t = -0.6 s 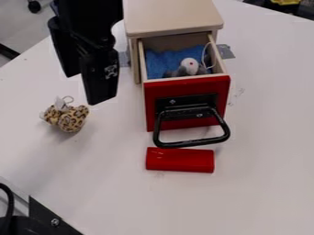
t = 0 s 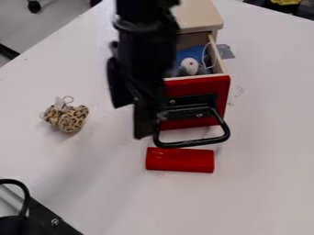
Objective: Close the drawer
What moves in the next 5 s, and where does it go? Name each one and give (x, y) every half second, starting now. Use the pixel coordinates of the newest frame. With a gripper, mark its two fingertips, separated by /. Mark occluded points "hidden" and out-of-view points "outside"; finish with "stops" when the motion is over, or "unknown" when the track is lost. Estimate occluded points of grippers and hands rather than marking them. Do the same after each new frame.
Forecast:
red drawer with black handle: (184, 87) (184, 87) (184, 87) (184, 87) (184, 87) (184, 87) (184, 87) (183, 78) (181, 65) (177, 56) (177, 54)
red rectangular block: (180, 160) (180, 160) (180, 160) (180, 160) (180, 160) (180, 160) (180, 160) (180, 159) (179, 157) (176, 152) (175, 151)
black robot gripper: (119, 106)/(140, 138) (152, 141)/(167, 181) (184, 176)/(193, 224) (170, 191)/(180, 233) (158, 186)/(169, 231) (164, 174)/(177, 215) (179, 160)/(192, 201) (187, 151)/(203, 186) (190, 136)/(208, 166) (188, 122)/(207, 149) (187, 120)/(206, 147)

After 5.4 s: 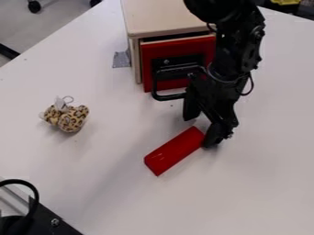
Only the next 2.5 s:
red drawer with black handle: (176, 53) (174, 49) (173, 47) stops
red rectangular block: (175, 151) (170, 148) (167, 146) stops
black robot gripper: (186, 119)/(205, 146) (177, 115)/(196, 141) (169, 110)/(189, 135) (165, 107)/(186, 133) (161, 106)/(182, 133) (157, 105)/(179, 132)

